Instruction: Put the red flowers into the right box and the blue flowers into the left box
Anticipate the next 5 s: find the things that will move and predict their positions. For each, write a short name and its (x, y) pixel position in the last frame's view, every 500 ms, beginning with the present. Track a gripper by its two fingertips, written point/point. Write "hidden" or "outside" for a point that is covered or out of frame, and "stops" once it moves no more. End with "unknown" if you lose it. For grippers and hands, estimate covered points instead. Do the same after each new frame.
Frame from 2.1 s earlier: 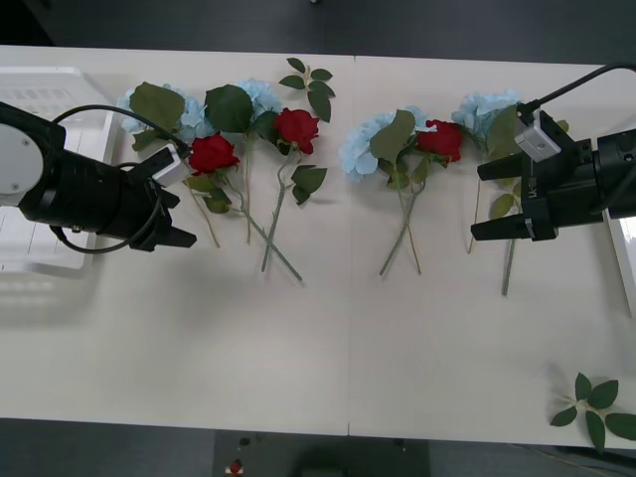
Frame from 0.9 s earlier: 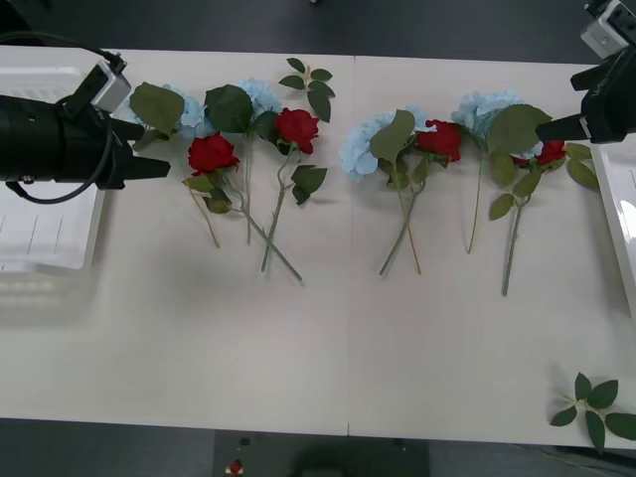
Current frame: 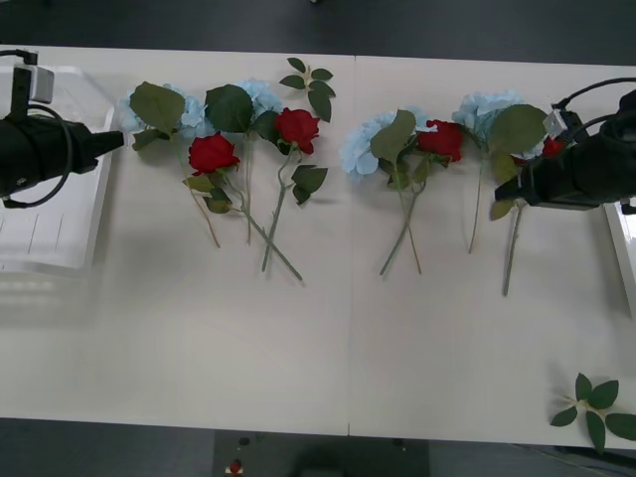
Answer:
blue hydrangea: (494, 153) (494, 153) (494, 153) (494, 153) (494, 153) (491, 153) (484, 151) (477, 150) (483, 155) stops
red rose: (525, 200) (525, 200) (525, 200) (525, 200) (525, 200) (527, 201) (531, 205) (536, 209) (608, 179) hidden hidden
robot's left gripper: (117, 136)/(84, 128) (137, 125)/(105, 123) (184, 151)/(154, 148) (201, 157)/(170, 154) (207, 149)/(176, 147) (177, 140)/(145, 139) (182, 163)/(150, 160) (183, 161)/(151, 159) (197, 163)/(166, 161) (184, 161)/(183, 161) (184, 162)/(184, 162)
robot's right gripper: (500, 198)/(549, 202) (497, 227)/(548, 238) (526, 208)/(582, 218) (495, 208)/(547, 211) (499, 188)/(550, 195) (492, 194)/(540, 204) (512, 198)/(524, 200) (529, 208)/(530, 208) (621, 185)/(621, 185) outside outside

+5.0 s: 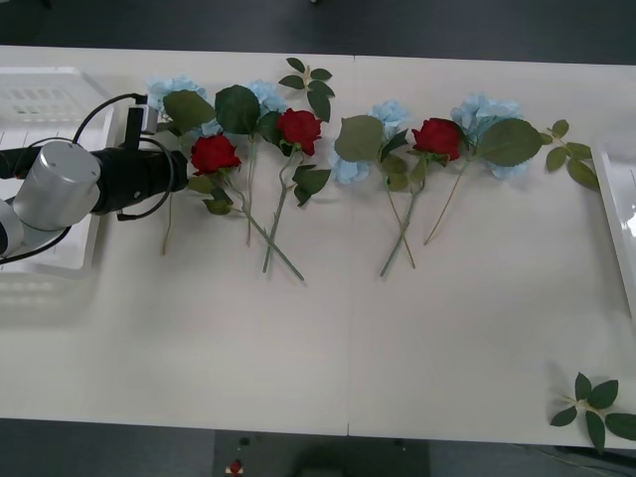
blue hydrangea: (180, 146) (166, 141) (93, 117) (28, 93) (3, 82) (10, 110) (19, 121) (18, 115) (30, 138) (38, 157) (38, 157)
robot's left gripper: (184, 162)/(184, 162) (162, 160)/(161, 160) (83, 136)/(83, 136) (5, 107)/(4, 107) outside outside (13, 137)/(13, 137) (16, 127)/(16, 127) (23, 125)/outside (49, 149)/outside (55, 123)/(1, 130)
robot's right gripper: outside outside outside outside (619, 192)/outside (597, 170)/outside (602, 151)/outside (599, 158)/outside (560, 165)/(596, 153) (529, 175)/(568, 161) (479, 165)/(524, 171)

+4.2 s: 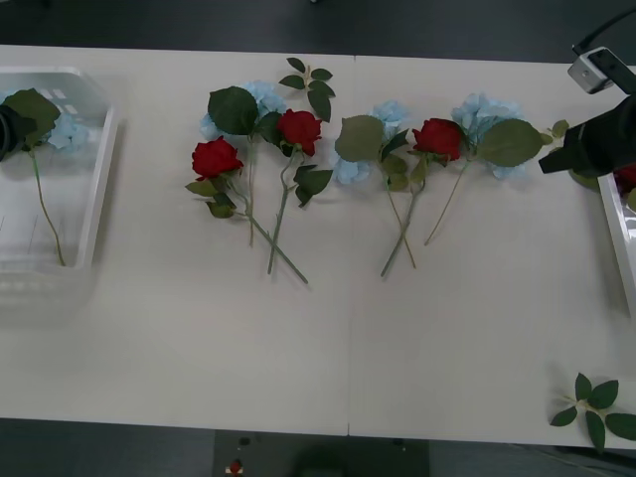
blue hydrangea: (483, 155) (483, 155) (483, 155) (483, 155) (483, 155) (483, 155) (478, 155) (512, 122) (549, 107) (557, 136) (556, 175)
robot's left gripper: (32, 125)/outside (56, 144)/outside (62, 101)/(19, 120) (169, 132)/(141, 160) (202, 148)/(169, 167) (201, 154)/(164, 168) (217, 177)/(180, 187) (236, 198)/(199, 203) (247, 211)/(208, 212) (256, 193)/(217, 195) (256, 185)/(215, 177)
robot's right gripper: (546, 163)/(581, 146) (509, 168)/(552, 165) (461, 166)/(503, 179) (439, 185)/(476, 198) (446, 187)/(481, 200) (436, 187)/(460, 197) (450, 191)/(450, 191) (474, 163)/(474, 163) (544, 141)/(544, 141) (559, 201)/(559, 201) (556, 223)/(557, 223)

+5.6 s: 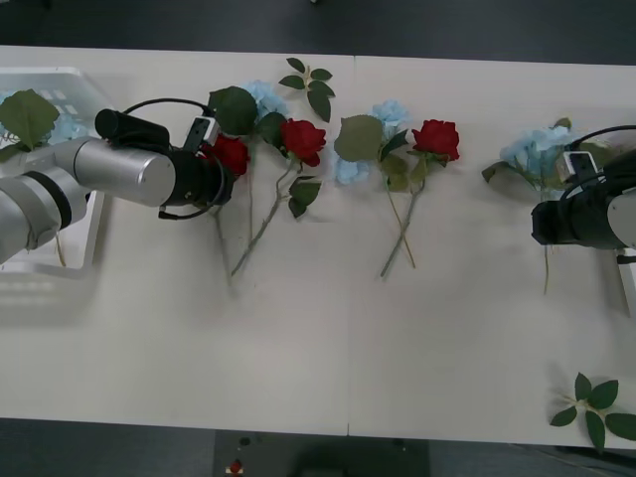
red rose: (221, 200) (215, 208) (173, 198) (132, 151) (174, 122) (232, 106) (282, 103) (327, 103) (345, 108) (348, 107) (409, 97)
robot's left gripper: (225, 183)/(224, 183) (224, 185)/(223, 185) (187, 176)/(186, 176) (137, 137)/(137, 137) (182, 89)/(182, 89) (236, 72)/(236, 72) (286, 59)/(286, 59) (331, 66)/(331, 66) (352, 77)/(352, 77) (352, 77)/(352, 77) (361, 78)/(344, 77)
robot's right gripper: (543, 228)/(552, 228) (524, 226)/(563, 225) (526, 184)/(565, 185) (570, 150)/(578, 175) (510, 192)/(521, 193) (421, 189)/(439, 183) (366, 187)/(390, 182) (336, 168)/(362, 167) (314, 164)/(329, 163) (320, 170)/(321, 170) (340, 163)/(340, 163)

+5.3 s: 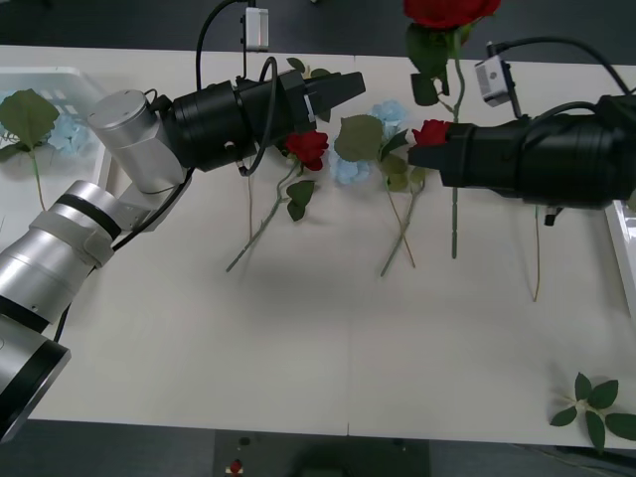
blue hydrangea: (544, 196) (544, 196) (544, 196) (544, 196) (544, 196) (544, 196) (543, 197) (538, 200) (537, 200) (540, 188) (532, 164)
robot's left gripper: (361, 78)/(344, 77) (271, 67)/(254, 62) (189, 132)/(165, 111) (179, 142)/(142, 130) (217, 155)/(173, 141) (242, 151)/(195, 138) (247, 149)/(200, 135) (249, 158)/(204, 143) (284, 145)/(239, 129) (287, 156)/(244, 140) (246, 148)/(201, 133)
robot's right gripper: (413, 154)/(414, 154) (633, 155)/(634, 155) outside outside outside outside (530, 213)/(565, 223) (502, 217)/(535, 229) (522, 222)/(527, 223) (510, 224)/(511, 224) (576, 144)/(576, 144)

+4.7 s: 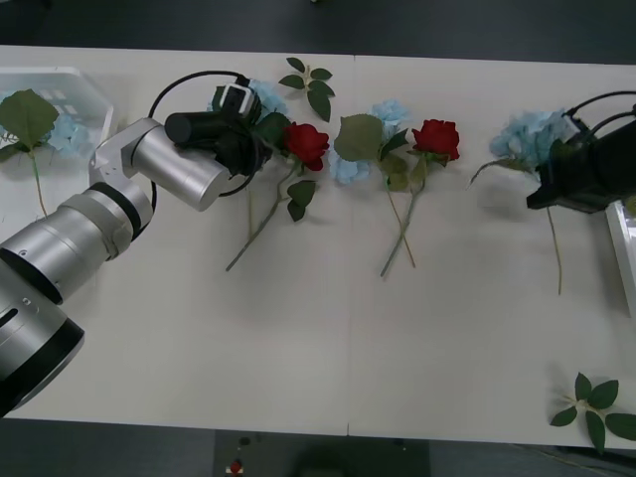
blue hydrangea: (543, 181) (525, 153) (508, 126) (491, 98) (457, 65) (454, 68) (450, 72) (436, 50) (391, 48) (364, 68) (356, 52)
robot's left gripper: (268, 151)/(224, 136) (244, 158)/(200, 144) (255, 168)/(212, 152) (272, 157)/(228, 141) (275, 157)/(231, 142) (278, 151)/(232, 139) (198, 106)/(154, 98) (218, 111)/(207, 104) (287, 108)/(289, 102) (300, 106)/(303, 99) (342, 144)/(334, 136)
robot's right gripper: (531, 203)/(531, 203) (588, 113)/(588, 113) (526, 101)/(526, 100) (474, 139)/(474, 139) (430, 90)/(430, 90) (421, 99)/(421, 99) (421, 99)/(421, 99) (404, 73)/(404, 73) (355, 66)/(355, 66) (328, 83)/(328, 83) (320, 59)/(321, 59)

